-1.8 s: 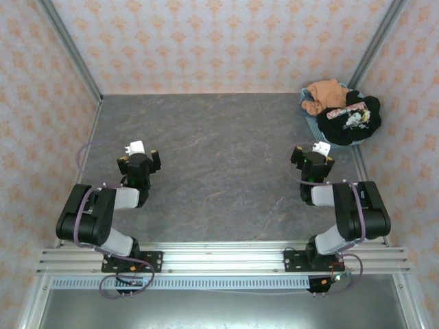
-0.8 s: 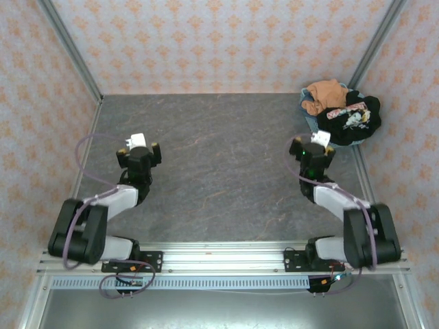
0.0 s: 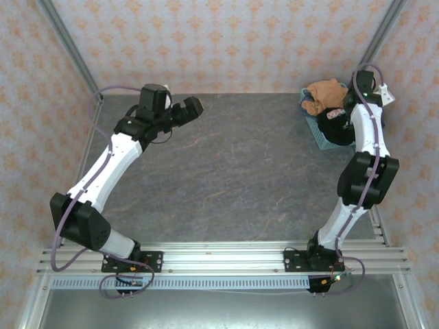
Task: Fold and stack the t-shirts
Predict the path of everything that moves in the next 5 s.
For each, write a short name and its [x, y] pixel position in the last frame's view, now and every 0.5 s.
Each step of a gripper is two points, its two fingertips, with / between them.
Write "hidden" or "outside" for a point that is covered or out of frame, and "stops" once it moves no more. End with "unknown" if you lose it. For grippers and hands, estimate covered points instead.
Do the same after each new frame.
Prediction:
black t-shirt with floral print: [350, 121] [350, 121] [301, 106] [251, 90] [184, 171] [176, 181] [177, 180] [222, 156] [229, 152] [210, 159] [207, 160]
robot's left gripper: [178, 118]/[198, 106] [185, 119]/[202, 109] [176, 112]/[193, 103] [149, 119]/[171, 107] [145, 144]/[167, 134] [184, 163]/[207, 162] [203, 174]/[214, 177] [242, 124]/[243, 124] [199, 107]/[199, 107] [150, 151]/[167, 143] [184, 172]/[203, 171]
robot's right gripper: [358, 106]/[374, 126] [352, 115]/[357, 120] [358, 80]/[359, 80] [260, 60]/[261, 61] [201, 156]/[216, 156] [242, 140]/[255, 146] [263, 139]/[274, 147] [289, 130]/[298, 139] [302, 118]/[312, 128] [266, 143]/[278, 151] [257, 152]/[268, 160]

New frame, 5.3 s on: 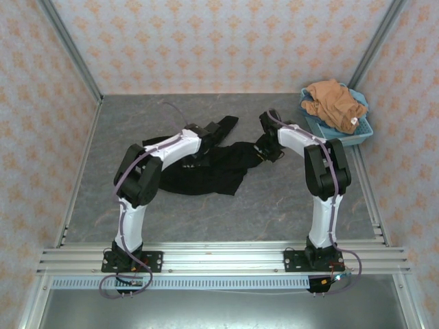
black t-shirt with floral print: [204, 160] [214, 156] [218, 156] stops
robot's left gripper: [191, 166]/[191, 166] [170, 143]/[179, 139] [201, 137]/[216, 135] [207, 132]/[221, 129] [208, 137]/[213, 136] [203, 132]/[208, 131] [195, 139]/[207, 135] [202, 127]/[217, 121] [207, 142]/[219, 139] [206, 142]/[216, 140] [209, 142]/[209, 142]
robot's right gripper: [261, 156]/[262, 156] [283, 125]/[283, 125] [293, 135]/[301, 142] [294, 143]/[305, 152] [292, 143]/[303, 152] [286, 148]/[297, 157] [282, 152]/[292, 161] [281, 154]/[292, 163] [281, 154]/[292, 163] [280, 159]/[291, 169] [267, 160]/[278, 169]

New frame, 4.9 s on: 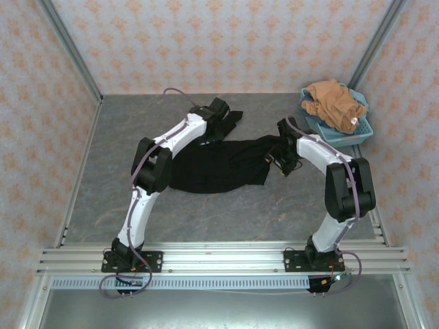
black t-shirt with floral print: [219, 159] [219, 160] [220, 158] [225, 163] [226, 164] [226, 164] [226, 164] [226, 164] [226, 164] [225, 167] [224, 168]
robot's left gripper: [209, 141]/[210, 141] [207, 142]/[207, 142] [197, 132]/[198, 132] [170, 170]/[185, 164] [176, 167]/[191, 159] [183, 165]/[196, 157] [194, 177]/[208, 169] [193, 179]/[204, 175] [194, 175]/[195, 175] [203, 204]/[205, 205] [172, 204]/[187, 198]
robot's right gripper: [270, 161]/[281, 171] [270, 162]/[271, 162] [280, 145]/[280, 145] [287, 176]/[288, 176] [288, 180]/[288, 180] [287, 179]/[288, 179] [287, 178]/[287, 178] stops

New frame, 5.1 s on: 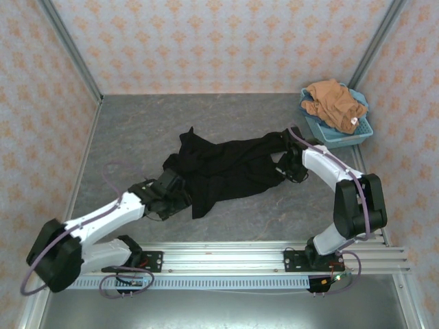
black t-shirt with floral print: [224, 168] [224, 168] [224, 168] [222, 163] [212, 153] [217, 162] [222, 171] [222, 171] [222, 171] [216, 160] [204, 120]
robot's left gripper: [173, 210]/[187, 203] [193, 210]/[205, 204] [201, 211]/[205, 210] [175, 173]/[175, 173] [141, 113]/[141, 112] [121, 148]/[122, 147] [125, 172]/[125, 172] [127, 173]/[127, 172] [130, 172]/[130, 172] [135, 152]/[135, 152] [101, 72]/[102, 72]
robot's right gripper: [286, 176]/[287, 176] [286, 176]/[286, 176] [286, 177]/[286, 178] [288, 167]/[288, 167] [292, 118]/[292, 118] [289, 180]/[290, 181] [291, 193]/[298, 202] [279, 204]/[287, 214] [277, 205]/[284, 214] [278, 159]/[278, 159] [304, 80]/[304, 80]

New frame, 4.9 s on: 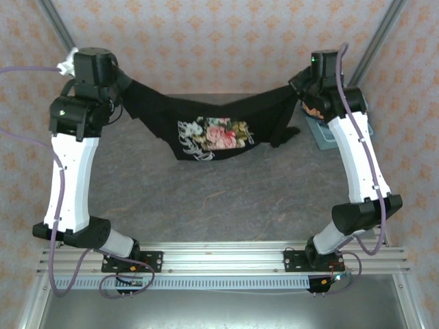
black t-shirt with floral print: [209, 123] [184, 106] [206, 145] [198, 57] [203, 100] [216, 158] [216, 160] [207, 153] [199, 145] [214, 113] [187, 121]
robot's left gripper: [112, 77]/[112, 77] [35, 48]/[35, 47] [118, 59]/[118, 59] [65, 3]/[65, 2] [128, 139]/[128, 139] [150, 204]/[151, 204] [142, 206]/[142, 205] [108, 127]/[108, 127] [100, 153]/[100, 153] [124, 63]/[125, 62] [83, 128]/[83, 127]
robot's right gripper: [299, 83]/[299, 84] [330, 66]/[330, 66] [275, 65]/[276, 65] [324, 13]/[324, 13] [298, 115]/[298, 115] [296, 190]/[296, 190] [300, 192]/[300, 192] [305, 120]/[305, 120] [300, 156]/[300, 156] [316, 72]/[316, 72] [321, 121]/[321, 121]

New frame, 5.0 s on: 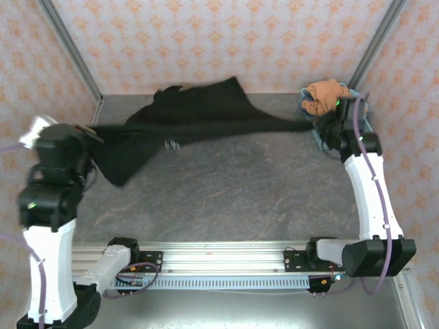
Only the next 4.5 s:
black t-shirt with floral print: [187, 121] [202, 171] [203, 174] [202, 164] [203, 158] [204, 151] [206, 144] [206, 145] [207, 151] [212, 158]
robot's left gripper: [85, 130]/[86, 130] [146, 212]/[146, 212] [153, 204]/[154, 204] [151, 182]/[151, 182] [159, 130]/[159, 130] [148, 174]/[149, 173] [143, 198]/[143, 197] [138, 201]/[138, 201] [146, 209]/[146, 209] [149, 223]/[149, 222]
robot's right gripper: [320, 123]/[321, 123] [313, 192]/[313, 192] [311, 198]/[311, 198] [300, 191]/[300, 191] [289, 161]/[289, 161] [293, 162]/[294, 163] [300, 169]/[301, 169] [307, 164]/[307, 164] [311, 167]/[311, 167] [315, 179]/[315, 179]

